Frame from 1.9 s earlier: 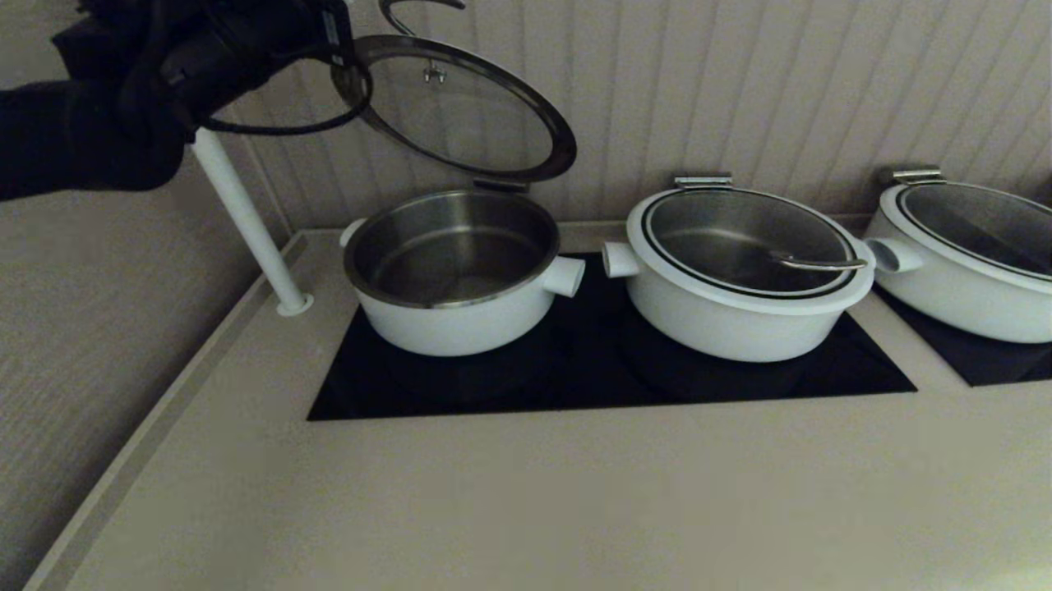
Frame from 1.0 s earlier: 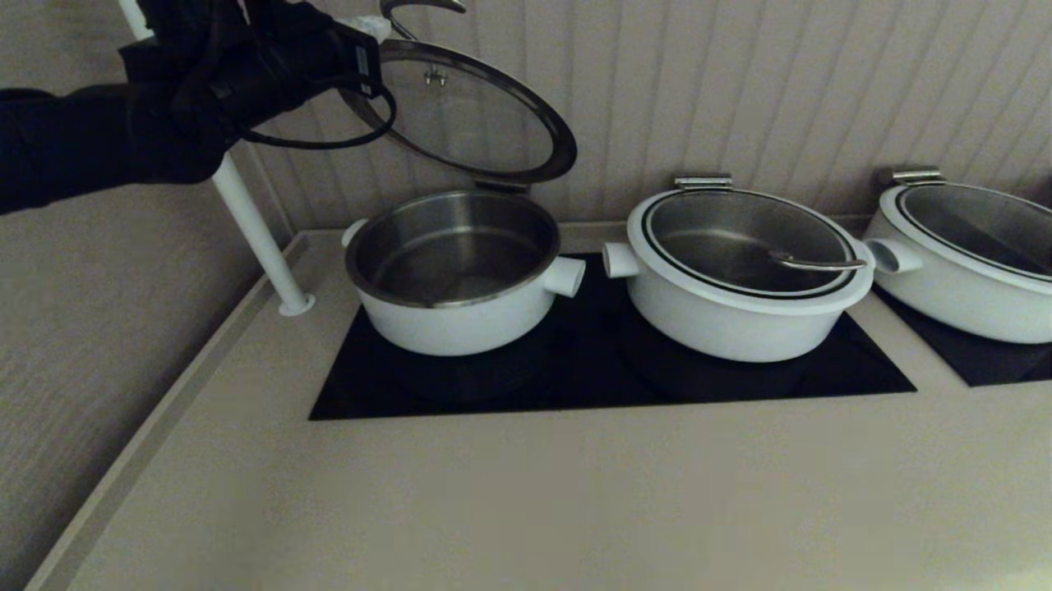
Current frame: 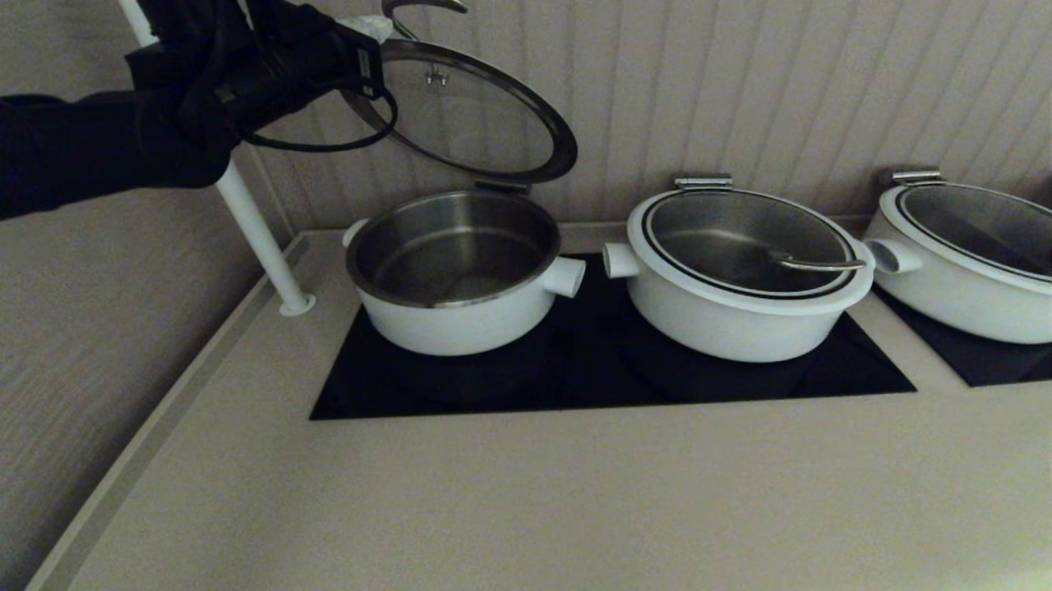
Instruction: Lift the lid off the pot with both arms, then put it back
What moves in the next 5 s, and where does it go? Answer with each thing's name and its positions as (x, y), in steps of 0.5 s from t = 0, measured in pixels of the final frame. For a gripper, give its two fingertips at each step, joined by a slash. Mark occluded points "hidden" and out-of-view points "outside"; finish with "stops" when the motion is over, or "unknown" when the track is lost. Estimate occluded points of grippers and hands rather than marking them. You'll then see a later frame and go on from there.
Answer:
glass pot lid with white rim: (454, 108) (453, 127) (451, 145) (450, 163) (450, 169) (449, 175) (449, 184) (448, 206) (447, 218) (447, 222) (447, 226)
robot's left gripper: (399, 46)/(402, 47) (399, 55)/(402, 56) (400, 65)/(402, 66) (402, 95)/(404, 96) (395, 101)/(398, 102) (382, 130)/(384, 131) (380, 161)/(383, 162) (382, 190)/(384, 191) (382, 215)/(384, 216) (379, 238)/(381, 239) (377, 239)/(379, 240)

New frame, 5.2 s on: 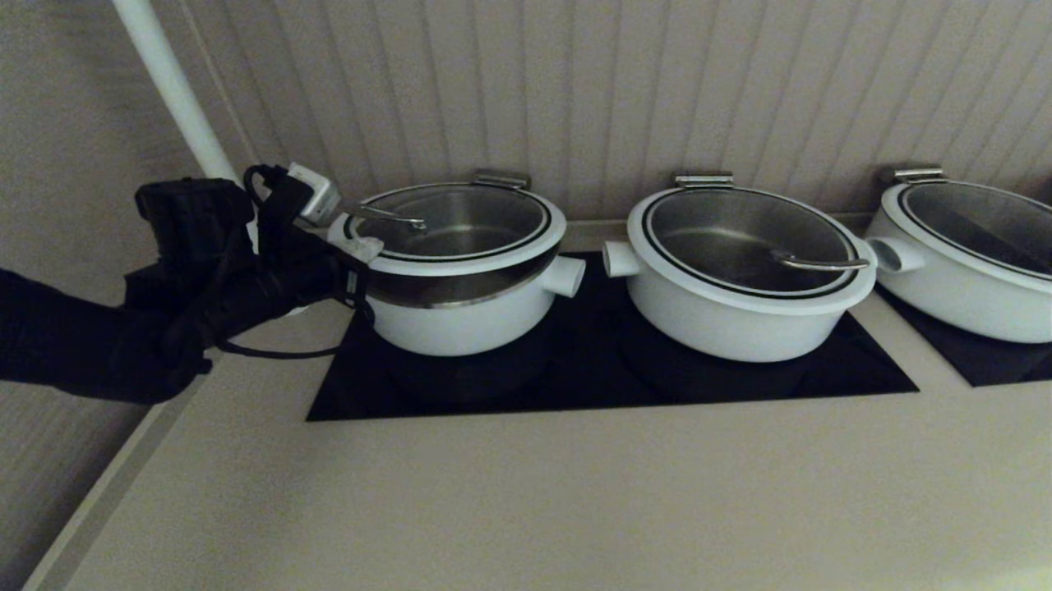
robot's left gripper: (379, 241)/(381, 242) (381, 268)/(383, 269) (376, 292)/(378, 293) (364, 307)/(366, 308) (324, 304)/(327, 305) (262, 314)/(265, 315) (163, 407)/(167, 408) (80, 545)/(85, 545) outside outside outside

